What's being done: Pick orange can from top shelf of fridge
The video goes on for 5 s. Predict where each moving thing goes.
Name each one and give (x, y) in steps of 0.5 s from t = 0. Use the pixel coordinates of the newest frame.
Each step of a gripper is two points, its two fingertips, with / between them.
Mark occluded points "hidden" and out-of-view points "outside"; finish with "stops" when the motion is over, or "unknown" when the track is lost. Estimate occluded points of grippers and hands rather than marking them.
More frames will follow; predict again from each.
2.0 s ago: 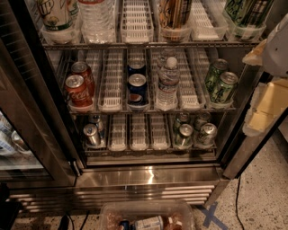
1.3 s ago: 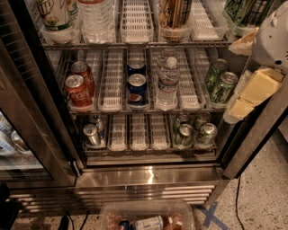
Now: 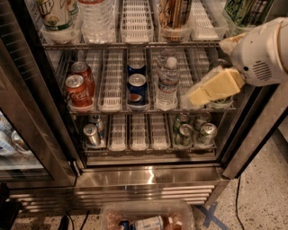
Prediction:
robot gripper: (184, 106)/(220, 44) (177, 89)/(216, 34) (170, 72)/(211, 24) (166, 60)/(208, 17) (166, 57)/(210, 15) (160, 50)/(203, 9) (157, 44)/(200, 4) (162, 35)/(209, 2) (164, 34)/(211, 3) (160, 32)/(206, 3) (150, 24)/(192, 0)

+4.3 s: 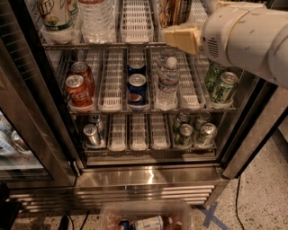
robot gripper: (164, 35)/(211, 4) (153, 27)/(197, 1) (147, 21)/(190, 0) (157, 24)/(200, 1) (166, 27)/(209, 4) (160, 24)/(203, 1) (155, 21)/(198, 0) (153, 19)/(195, 1) (156, 20)/(196, 2) (157, 19)/(196, 3) (157, 17)/(192, 3)

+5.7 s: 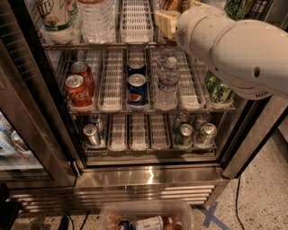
orange can: (174, 16) (174, 16) (174, 16) (173, 15) (173, 11) (172, 7) (175, 6) (185, 6) (211, 9) (214, 6) (207, 10)
robot gripper: (157, 15)/(186, 4) (156, 14)/(185, 4) (156, 14)/(185, 4) (156, 13)/(185, 3) (155, 7)/(184, 2) (155, 2)/(183, 0) (158, 0)/(186, 0) (168, 0)/(196, 0) (193, 3)/(220, 0) (192, 0)/(219, 0) (185, 1)/(210, 0)

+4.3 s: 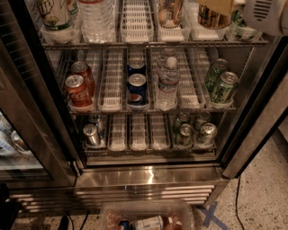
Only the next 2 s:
orange can: (216, 4) (209, 8) (198, 16) (184, 29) (171, 48)
robot gripper: (194, 0)/(222, 0) (188, 1)/(213, 0) (174, 9)/(198, 0) (158, 28)/(182, 7) (144, 61)/(167, 30)

